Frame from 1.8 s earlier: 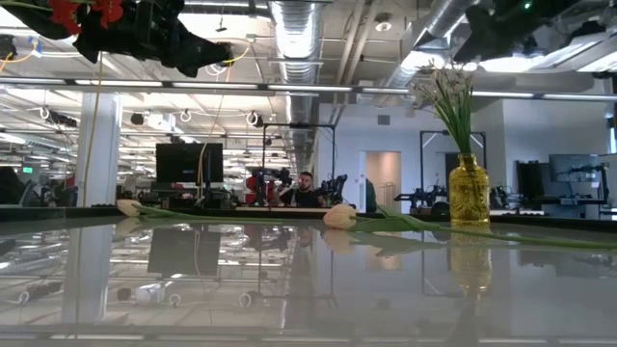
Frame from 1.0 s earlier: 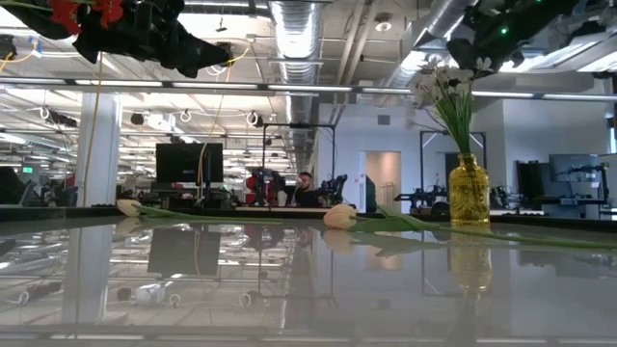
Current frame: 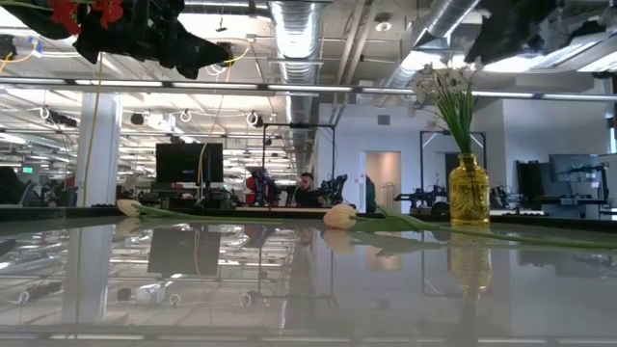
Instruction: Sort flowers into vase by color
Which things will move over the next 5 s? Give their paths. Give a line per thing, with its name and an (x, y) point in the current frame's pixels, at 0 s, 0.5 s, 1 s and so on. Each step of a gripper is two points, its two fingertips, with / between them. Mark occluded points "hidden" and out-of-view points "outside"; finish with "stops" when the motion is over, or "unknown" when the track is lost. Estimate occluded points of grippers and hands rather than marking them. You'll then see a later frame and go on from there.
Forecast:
cream tulip with green stem: (439, 226) (439, 226) (439, 226) (439, 226) (438, 225) (435, 223) (434, 115) (474, 58) (511, 62) (528, 79) (526, 85)
robot's left gripper: (227, 55)/(224, 51) (222, 59)/(217, 54) (211, 73)/(203, 67) (221, 105)/(215, 101) (224, 116)/(220, 114) (224, 115)/(219, 113) (222, 118)/(218, 116) (222, 119)/(217, 116) (228, 106)/(224, 103) (231, 100)/(227, 95) (231, 98)/(228, 93)
robot's right gripper: (463, 63)/(474, 68) (458, 8)/(458, 31) (496, 80)/(489, 100) (462, 200)/(466, 194) (437, 227)/(446, 219) (445, 235)/(446, 234) (429, 121)/(429, 121) (490, 26)/(490, 26) (509, 59)/(509, 59) (524, 71)/(524, 71) (518, 76)/(518, 77)

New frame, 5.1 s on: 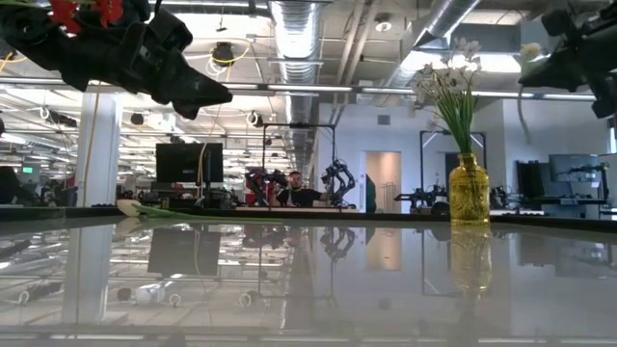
cream tulip with green stem: (524, 85) (530, 89) (506, 82) (499, 84) (492, 87) (479, 91) (474, 101) (473, 108) (472, 115) (471, 119) (470, 122)
robot's left gripper: (232, 97)/(228, 92) (234, 90)/(230, 86) (234, 90)/(230, 86) (232, 96)/(229, 92) (232, 96)/(228, 92) (231, 97)/(228, 93) (231, 98)/(228, 94) (231, 99)/(228, 95) (231, 99)/(228, 95) (230, 103)/(227, 98) (228, 109)/(225, 105)
robot's right gripper: (521, 78)/(521, 78) (531, 84)/(531, 84) (501, 77)/(502, 77) (490, 94)/(490, 94) (487, 89)/(487, 89) (476, 86)/(476, 86) (473, 103)/(473, 103) (469, 111)/(470, 112) (468, 118)/(469, 119) (467, 120)/(470, 121) (470, 115)/(480, 116)

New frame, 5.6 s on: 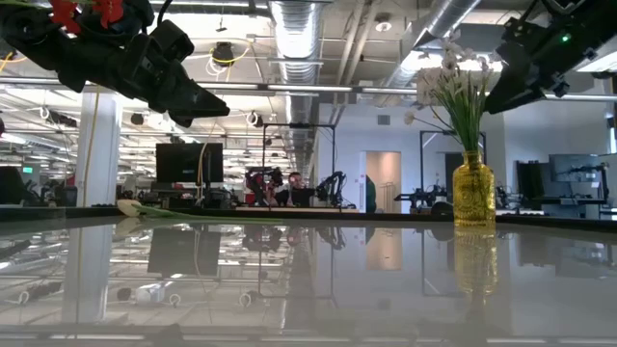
cream tulip with green stem: (185, 214) (185, 214) (185, 214) (185, 214) (185, 214) (180, 214) (163, 213) (191, 139) (206, 68) (205, 71) (201, 79)
robot's left gripper: (228, 110)/(226, 106) (229, 111)/(227, 108) (231, 119)/(230, 116) (247, 159)/(248, 160) (227, 209)/(225, 214) (201, 219)/(198, 221) (194, 214)/(194, 214) (236, 115)/(236, 115) (253, 21)/(253, 21) (267, 37)/(267, 37) (261, 51)/(261, 51)
robot's right gripper: (480, 110)/(488, 112) (472, 105)/(477, 108) (499, 94)/(498, 100) (555, 91)/(546, 102) outside/(603, 97) outside/(611, 105) outside/(601, 93) (557, 32)/(530, 54) (341, 6)/outside (288, 44)/(279, 17) (288, 62)/(279, 39)

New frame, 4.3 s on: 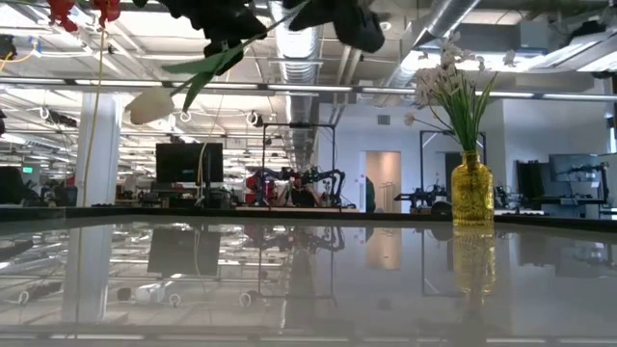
cream tulip with green stem: (207, 67) (201, 80) (202, 76) (200, 77) (327, 76) (433, 42) (494, 26) (531, 17) hidden hidden hidden
robot's left gripper: (264, 32)/(264, 32) (261, 51)/(261, 51) (261, 51)/(261, 51) (268, 61)/(268, 52) (263, 51)/(260, 40) (269, 40)/(264, 29) (269, 37)/(263, 26) (268, 36)/(261, 25) outside outside outside
robot's right gripper: (297, 25)/(292, 3) (288, 58)/(279, 34) (285, 62)/(279, 45) (270, 65)/(270, 63) (389, 131)/(388, 131) (446, 48)/(445, 49) (488, 51)/(488, 52) outside outside outside outside

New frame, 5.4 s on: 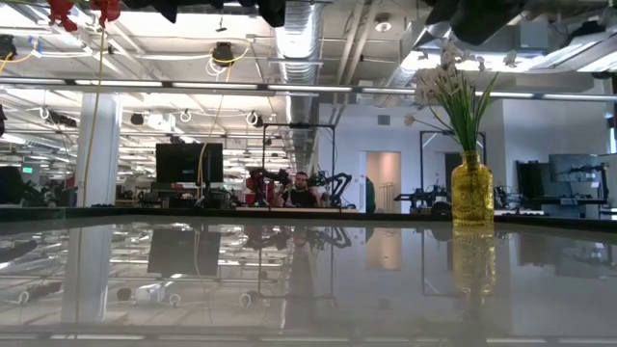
cream tulip with green stem: hidden hidden hidden hidden hidden hidden hidden hidden (517, 29) (520, 19) (525, 14)
robot's left gripper: outside outside outside outside outside (247, 48)/(243, 41) (235, 81)/(233, 76) (236, 74)/(234, 69) (236, 75)/(234, 69) (236, 75)/(233, 70) (238, 70)/(236, 64)
robot's right gripper: outside outside outside outside outside (398, 1)/(398, 1) (499, 37)/(499, 37) (511, 74)/(511, 75) (513, 59)/(513, 59) (516, 48)/(516, 48) outside

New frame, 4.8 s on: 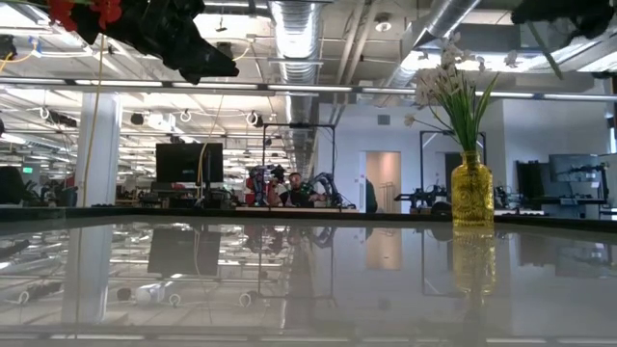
cream tulip with green stem: (468, 125) (468, 125) (468, 125) (468, 125) (468, 125) (468, 125) (467, 125) (458, 126) stops
cream tulip with green stem: (525, 14) hidden hidden (530, 47) (534, 58) (517, 60) (490, 60) (473, 60) (469, 69) (467, 87) (462, 108)
yellow glass vase: (472, 191) (472, 191) (472, 191) (472, 191) (472, 191) (472, 191) (472, 191) (465, 191) stops
bunch of small white flowers: (459, 110) (459, 110) (459, 110) (459, 110) (459, 110) (459, 110) (458, 110) (450, 113) stops
robot's left gripper: (237, 72)/(235, 67) (238, 68)/(235, 62) (238, 68)/(234, 62) (241, 61)/(237, 55) (241, 57)/(238, 51) stops
robot's right gripper: (512, 16)/(512, 17) outside (514, 26)/(515, 26) (524, 82)/(524, 82) (523, 88)/(523, 89) (493, 76)/(494, 76) (480, 98)/(481, 98) (459, 105)/(460, 106) (456, 107)/(456, 108) (458, 121)/(459, 121) (458, 146)/(459, 146)

